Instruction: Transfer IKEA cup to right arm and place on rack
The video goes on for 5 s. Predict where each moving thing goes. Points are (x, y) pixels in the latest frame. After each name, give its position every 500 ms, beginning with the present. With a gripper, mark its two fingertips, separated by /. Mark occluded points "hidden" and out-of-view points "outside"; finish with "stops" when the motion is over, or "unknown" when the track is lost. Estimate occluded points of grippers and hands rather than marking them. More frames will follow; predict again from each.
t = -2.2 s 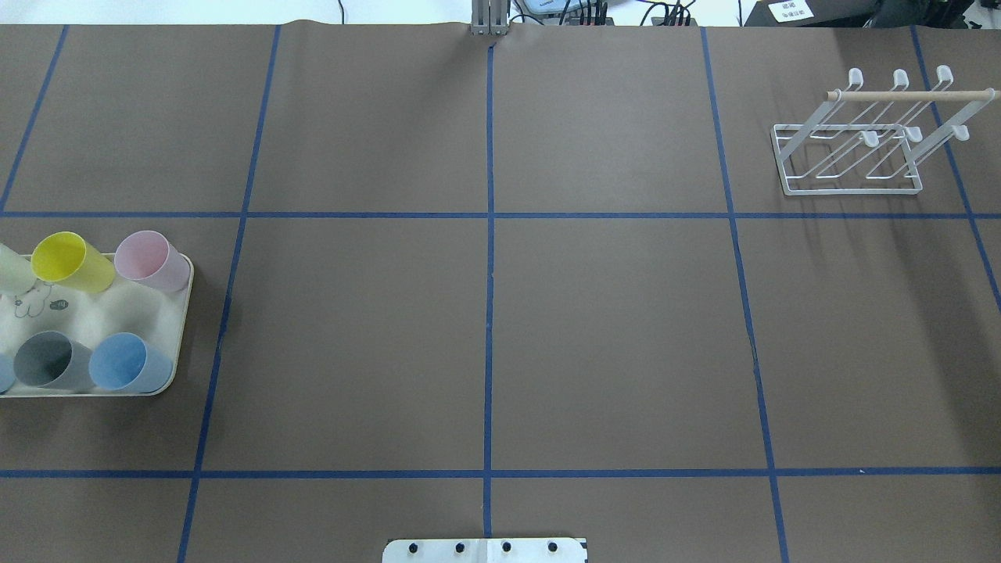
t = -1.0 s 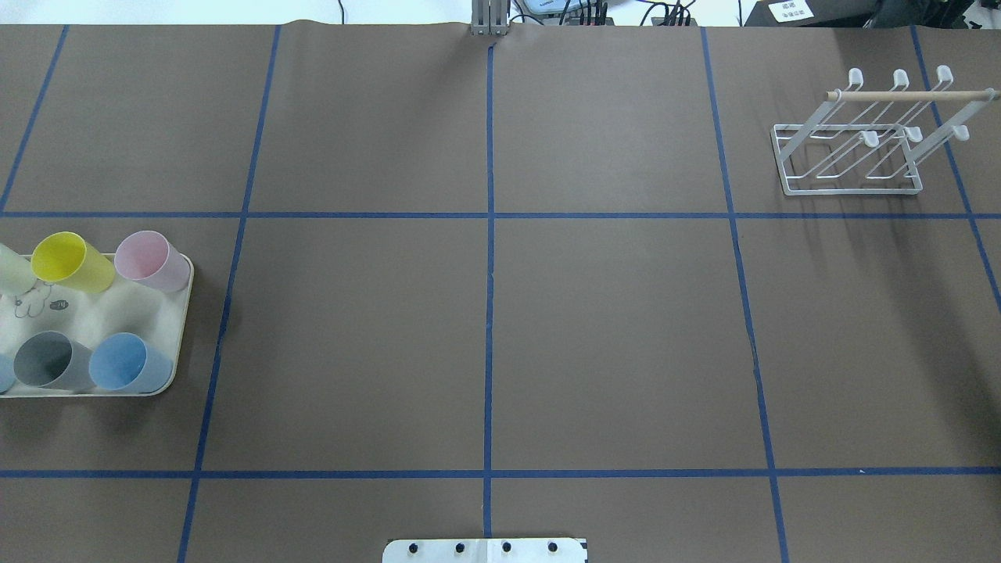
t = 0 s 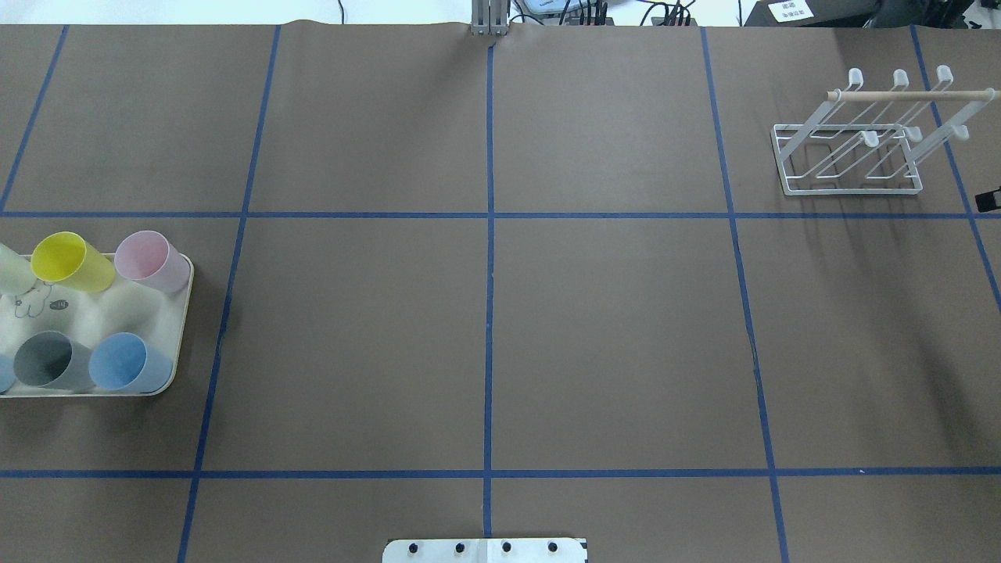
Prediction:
white cup: (9, 269) (9, 269) (9, 269) (11, 274) (14, 273) (11, 207) (9, 142) (72, 102) (174, 99) (278, 116) (346, 143)
robot's left gripper: outside outside outside outside outside outside outside (11, 106)/(12, 105) (154, 110)/(155, 108) (257, 134)/(258, 132) (306, 166)/(307, 164)
robot's right gripper: (984, 201)/outside (936, 221)/(991, 209) (935, 224)/(990, 212) (937, 226)/(991, 213) (936, 225)/(990, 212) (917, 203)/(969, 186) (858, 165)/(899, 138) (780, 141)/(824, 101) (661, 155)/(702, 104) (535, 218)/(574, 155) (446, 257)/(485, 187)

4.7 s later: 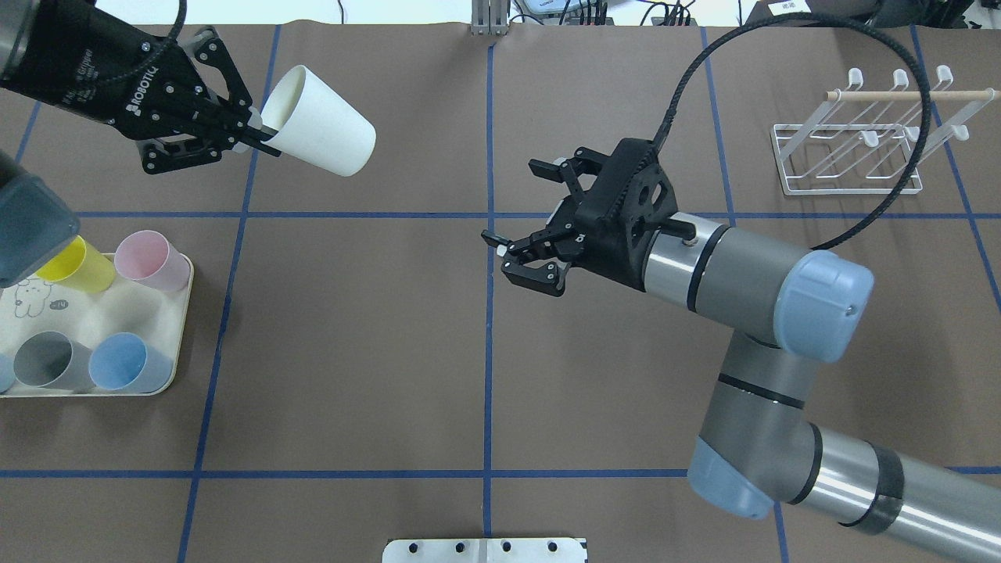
white cup: (319, 122) (363, 156) (395, 180) (410, 194) (418, 206) (423, 211) (425, 210) (427, 210) (431, 212) (440, 208) (531, 156)
robot's left gripper: (282, 147)/(283, 145) (321, 179)/(322, 177) (368, 206)/(369, 204) (372, 214)/(374, 212) (382, 227)/(383, 226) (388, 237)/(389, 236) (389, 238)/(390, 237) (395, 236)/(396, 235) (378, 250)/(411, 208) (330, 244)/(382, 180) (232, 233)/(287, 193)
robot's right gripper: (485, 236)/(527, 171) (431, 261)/(471, 189) (416, 261)/(457, 188) (416, 258)/(458, 186) (415, 258)/(458, 185) (415, 255)/(455, 187) (416, 251)/(451, 191) (419, 250)/(449, 198) (423, 254)/(453, 203) (440, 247)/(470, 199) (539, 201)/(572, 155)

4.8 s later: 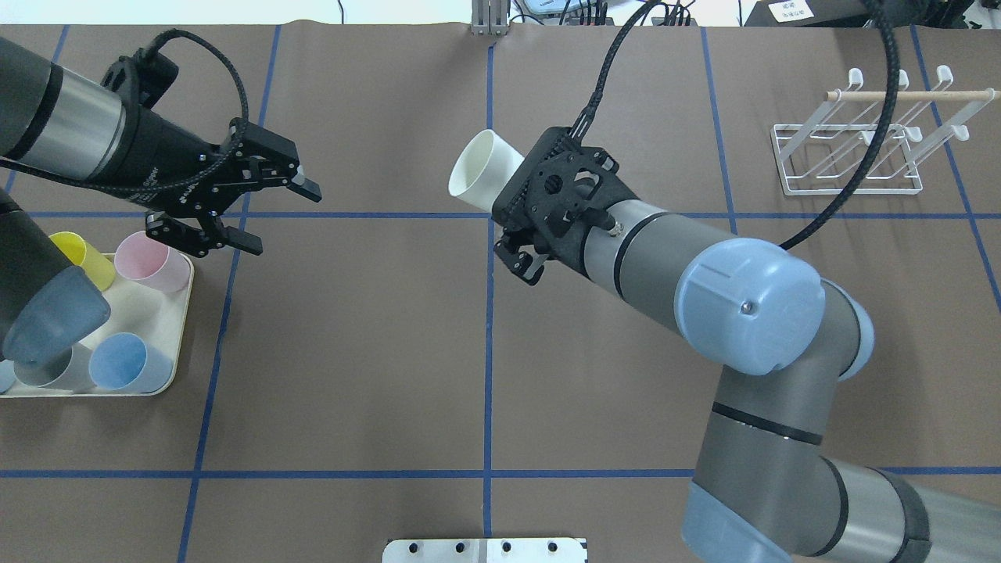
white cup: (491, 174) (613, 120) (740, 66) (838, 25) hidden hidden hidden (973, 31) (965, 47) (951, 64) (940, 74)
robot's left gripper: (268, 242)/(320, 194) (143, 204)/(205, 187) outside/(43, 198) outside stops
robot's right gripper: (497, 219)/(529, 173) (615, 163)/(651, 119) (747, 100)/(778, 46) (910, 36)/outside outside outside outside outside outside outside/(990, 20) outside/(979, 26)

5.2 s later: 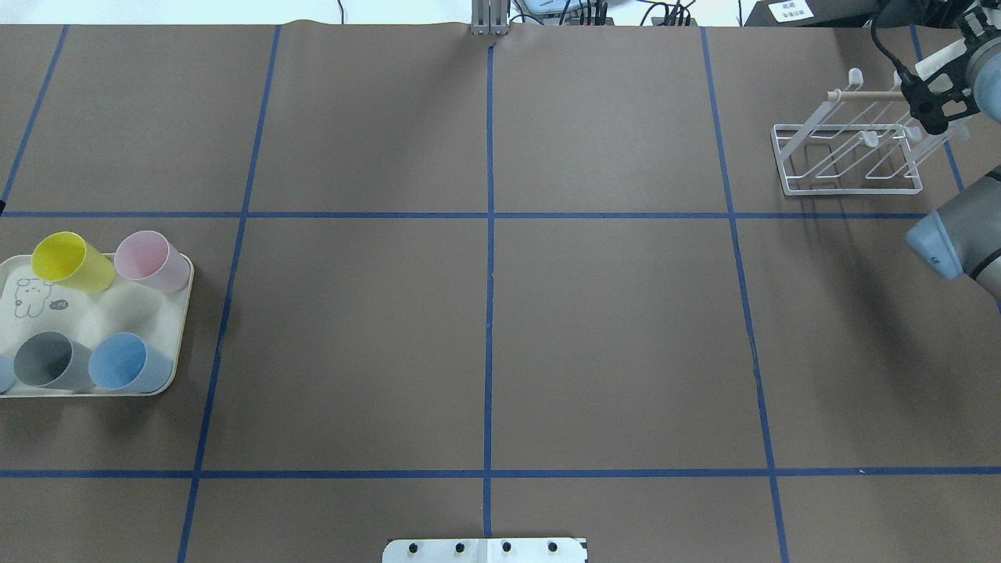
robot's left gripper: outside outside outside outside outside outside outside outside/(33, 253) (7, 249)/(50, 256) (19, 253)/(48, 258) (27, 256)/(46, 259)
robot's right gripper: (997, 62)/(975, 28) (996, 68)/(967, 23) (992, 67)/(962, 17) (956, 70)/(943, 10) (923, 76)/(939, 1) (800, 133)/(844, 73) (672, 181)/(723, 137) (630, 204)/(684, 165) stops

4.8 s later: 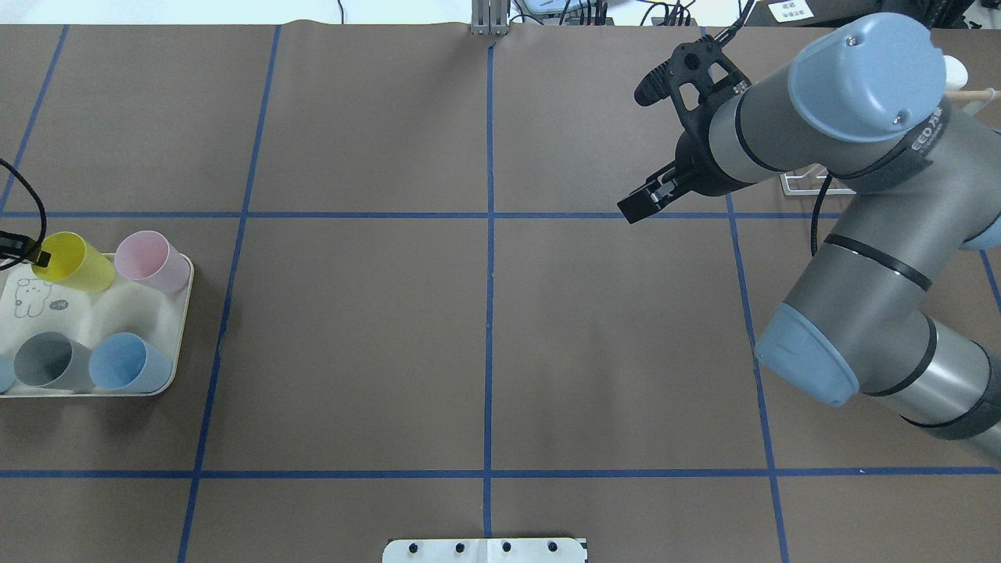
yellow cup: (72, 261) (74, 265) (66, 248) (60, 188) (125, 126) (256, 112) (355, 143) (390, 166) (398, 176) (404, 185) (410, 193)
robot's left gripper: (25, 255)/(46, 259) (39, 256)/(40, 257) (31, 248)/(32, 248) (6, 184)/(8, 184) (75, 130)/(76, 129) (207, 124)/(208, 123) (327, 162)/(328, 161) (346, 181)/(348, 179) (353, 189)/(354, 188) (365, 201)/(366, 200) (367, 204)/(368, 203)
robot's right gripper: (628, 208)/(682, 168) (629, 208)/(682, 169) (619, 206)/(672, 166) (574, 204)/(625, 157) (516, 222)/(568, 172) (474, 227)/(526, 175) (441, 232)/(489, 174) (412, 245)/(460, 182) (406, 248)/(454, 184) stops

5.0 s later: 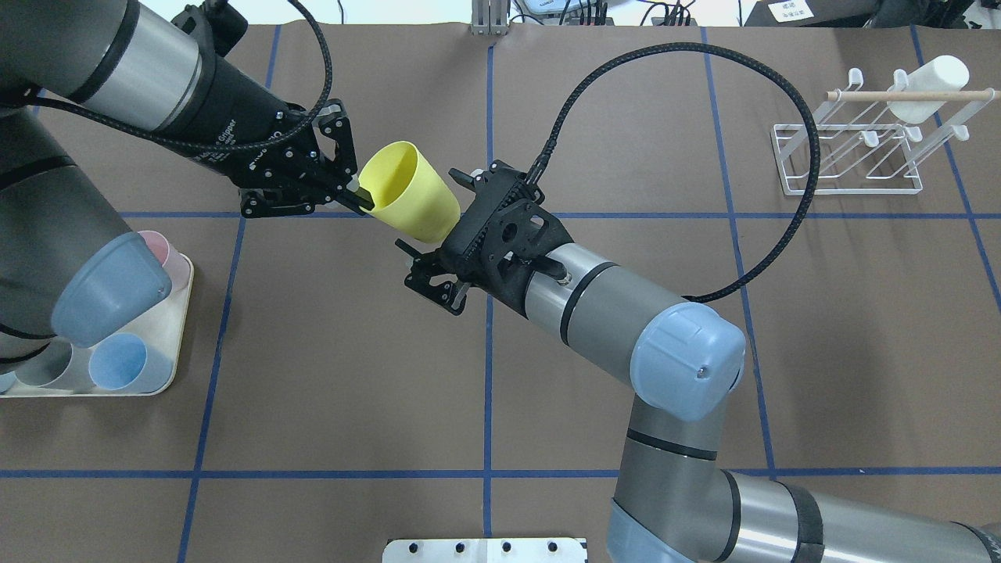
yellow cup: (410, 192) (410, 197) (411, 203) (417, 201) (441, 180) (486, 149) (593, 87) (709, 42) (821, 10) (875, 13) (914, 17)
robot's left gripper: (366, 204)/(368, 203) (373, 204)/(374, 203) (376, 206)/(378, 205) (366, 214)/(388, 196) (305, 214)/(367, 165) (183, 199)/(243, 177) (27, 174)/(91, 181) outside/(43, 181) outside stops
robot's right gripper: (403, 244)/(451, 179) (398, 248)/(446, 184) (396, 243)/(437, 188) (401, 244)/(437, 195) (414, 234)/(450, 185) (482, 194)/(517, 147) (588, 129)/(615, 75) (722, 67)/(733, 7) (866, 10)/outside outside outside

